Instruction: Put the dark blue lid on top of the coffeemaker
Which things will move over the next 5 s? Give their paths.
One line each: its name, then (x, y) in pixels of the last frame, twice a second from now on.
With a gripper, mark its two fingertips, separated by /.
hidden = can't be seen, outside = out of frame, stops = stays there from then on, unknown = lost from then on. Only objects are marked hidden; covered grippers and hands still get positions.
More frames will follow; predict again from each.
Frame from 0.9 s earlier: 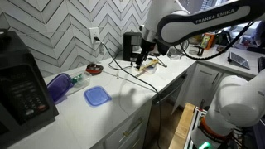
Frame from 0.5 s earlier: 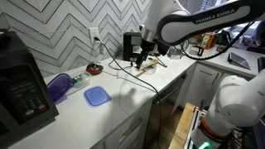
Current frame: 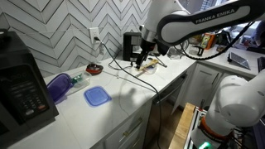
dark blue plastic lid: (59, 87) (59, 87) (59, 87) (59, 87) (59, 87) (59, 87) (59, 87) (58, 86) (57, 71) (63, 53) (76, 43)
gripper: (144, 61)/(138, 68) (144, 61)/(138, 68) (117, 59)/(108, 64) (89, 62)/(75, 61) (85, 65)/(70, 64) (81, 71)/(66, 70) (77, 77)/(65, 77) (69, 81)/(65, 81) (66, 70)/(64, 69) (78, 44)/(77, 43) (80, 41)/(79, 40)

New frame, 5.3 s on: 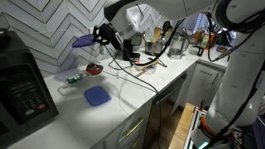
dark blue plastic lid: (85, 41) (97, 38) (108, 34) (124, 23) (134, 20) hidden hidden (134, 30) (134, 31) (133, 33) (133, 34)
gripper: (93, 42)/(92, 41) (100, 44)/(99, 43) (107, 40)/(107, 39) (132, 24)/(132, 23) (137, 21)/(137, 20) (141, 30)/(141, 29) (137, 28)/(137, 27) (139, 29)/(139, 28) (136, 28)/(136, 27) (135, 30)/(135, 29) (134, 32)/(134, 30)

